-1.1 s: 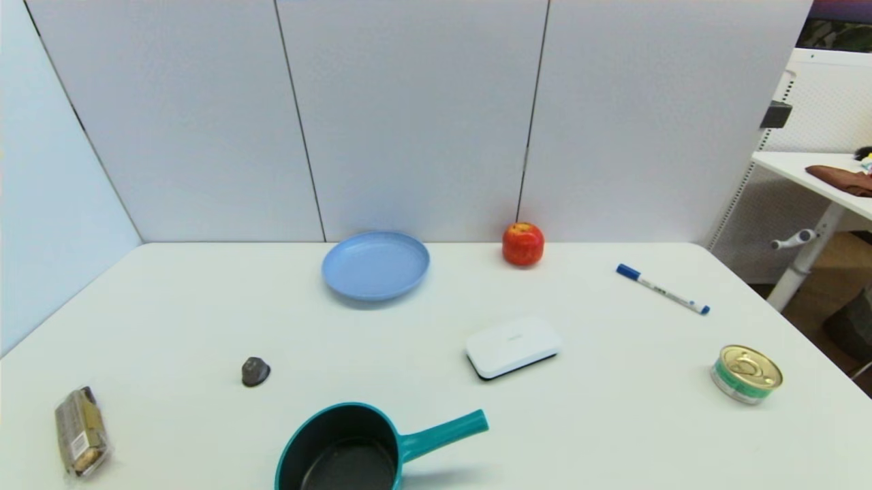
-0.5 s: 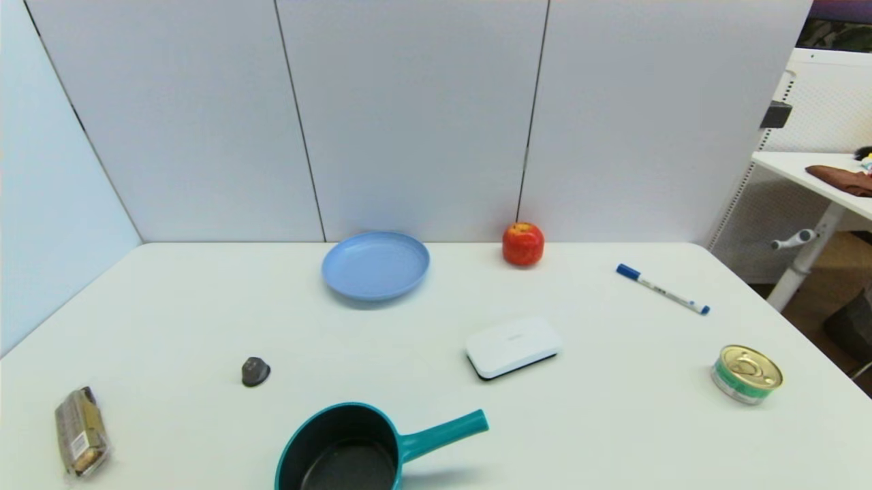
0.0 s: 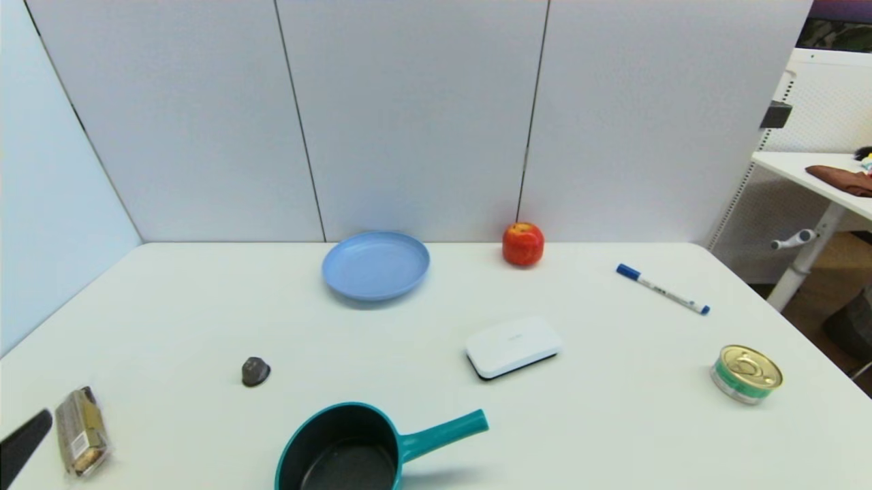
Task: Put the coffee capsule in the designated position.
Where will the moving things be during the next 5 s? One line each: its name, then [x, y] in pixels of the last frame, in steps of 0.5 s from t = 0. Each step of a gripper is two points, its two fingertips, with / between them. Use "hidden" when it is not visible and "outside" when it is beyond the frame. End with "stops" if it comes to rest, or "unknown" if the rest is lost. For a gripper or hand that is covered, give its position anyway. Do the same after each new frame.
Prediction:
dark coffee capsule: [255, 372] [255, 372] [255, 372] [255, 372] [255, 372] [255, 372] [254, 372] [254, 372] [252, 369] [270, 345] [328, 296]
black robot gripper: [49, 414]/[0, 412] [191, 289]/[179, 286] [243, 366]/[234, 359] [267, 371]/[225, 353] [276, 372]/[228, 354] [284, 373]/[231, 355] [279, 373]/[235, 358] [270, 374]/[239, 362] [263, 371]/[240, 362] [279, 346]/[259, 338] [335, 297]/[319, 290]

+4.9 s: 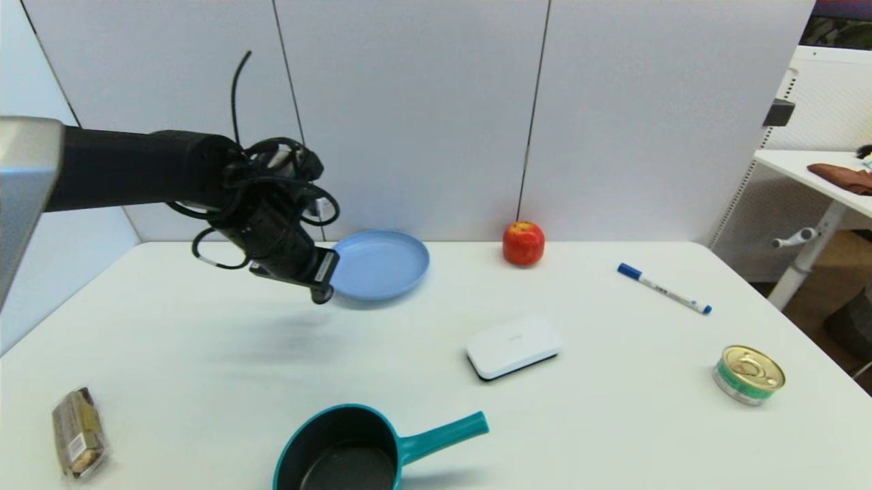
dark coffee capsule: [322, 293] [368, 315] stops
black robot gripper: [328, 294]/[313, 287] [375, 318]/[359, 311] [383, 321]/[366, 314] [381, 318]/[363, 311] [379, 309]/[349, 298] [337, 271]/[301, 259] [224, 286]/[156, 273] [88, 414]/[23, 408] outside outside outside

